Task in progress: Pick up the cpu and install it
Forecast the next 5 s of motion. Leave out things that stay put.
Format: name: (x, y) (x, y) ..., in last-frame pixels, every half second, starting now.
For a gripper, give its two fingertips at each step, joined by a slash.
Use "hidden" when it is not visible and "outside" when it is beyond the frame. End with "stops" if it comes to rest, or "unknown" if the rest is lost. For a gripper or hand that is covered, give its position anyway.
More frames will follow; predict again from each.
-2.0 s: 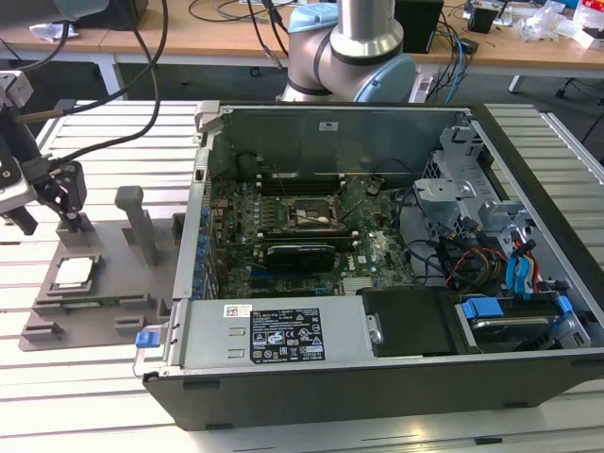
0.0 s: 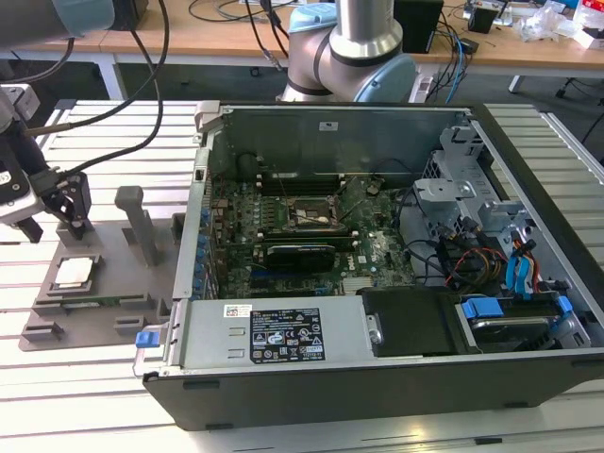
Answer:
gripper: (82, 237)/(44, 240) (83, 239)/(45, 241) (85, 241)/(47, 243) (85, 243)/(46, 246) (87, 244)/(49, 247) (87, 247)/(49, 250) (87, 249)/(49, 252) (88, 250)/(51, 253) (90, 253)/(53, 256) (92, 260)/(55, 263) (95, 268)/(58, 272)

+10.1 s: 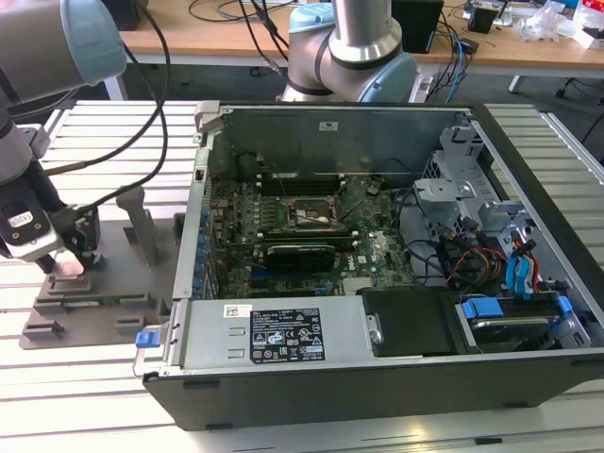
square silver CPU: (68, 264) (67, 263) (64, 260) (61, 257) (59, 254) (57, 251) (55, 248) (52, 245) (49, 240) (45, 234) (41, 230)
gripper: (91, 266)/(57, 269) (90, 264)/(56, 268) (88, 261)/(53, 265) (86, 258)/(51, 262) (83, 255)/(48, 258) (80, 250)/(45, 254) (79, 247)/(42, 251) (77, 245)/(40, 248) (74, 241)/(37, 245) (72, 237)/(34, 240) (68, 232)/(30, 235)

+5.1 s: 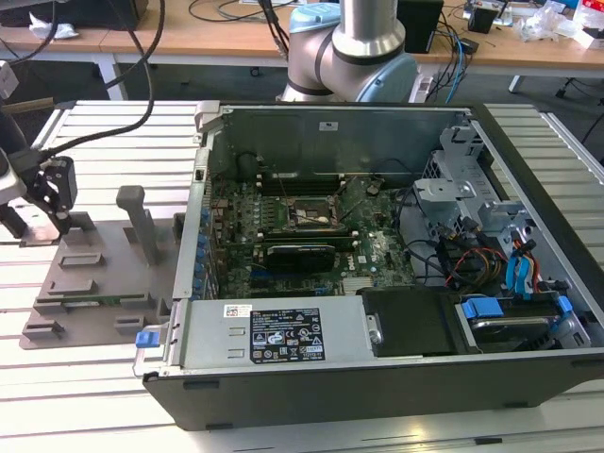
square silver CPU: (41, 229) (34, 220) (29, 214) (25, 208) (23, 206) (18, 198) (14, 190) (10, 182) (6, 173) (3, 164) (0, 158)
gripper: (67, 230)/(29, 234) (62, 222)/(23, 226) (59, 217)/(18, 221) (54, 210)/(13, 214) (52, 207)/(10, 210) (48, 201)/(6, 205) (42, 192)/outside (35, 181)/outside (32, 176)/outside (29, 171)/outside (24, 164)/outside

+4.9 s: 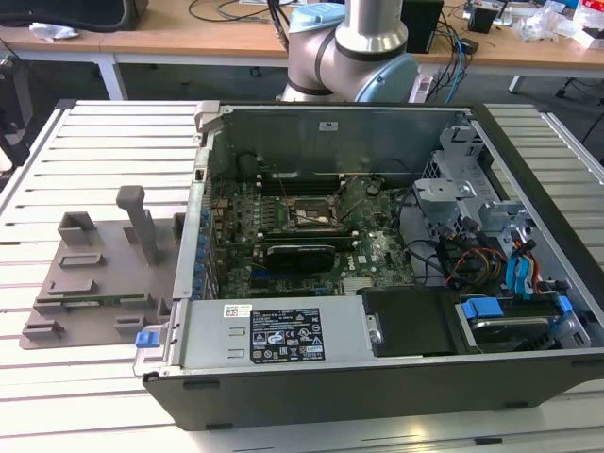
square silver CPU: (0, 158) hidden hidden hidden hidden hidden hidden (43, 116) (67, 115) (96, 114) (126, 113)
gripper: (25, 166)/outside (18, 155)/outside (11, 144)/outside (5, 134)/outside (1, 128)/outside (30, 120)/outside (50, 120)/outside (77, 121)/(27, 124) (96, 122)/(47, 125) (122, 127)/(75, 130) (148, 120)/(103, 123)

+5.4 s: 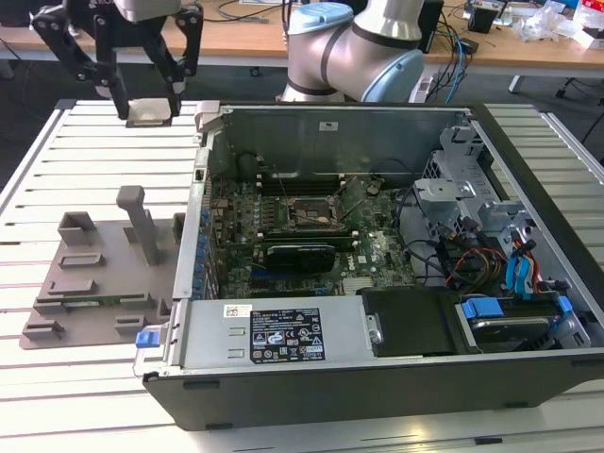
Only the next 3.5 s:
square silver CPU: (149, 112) (172, 112) (195, 112) (218, 112) (239, 113) (250, 114) (260, 115) (270, 119)
gripper: (176, 116)/(132, 119) (205, 115)/(163, 118) (224, 115)/(183, 118) (242, 115)/(201, 118) (259, 116)/(218, 119) (269, 117)/(229, 119) (280, 119)/(240, 121) (289, 122)/(250, 125)

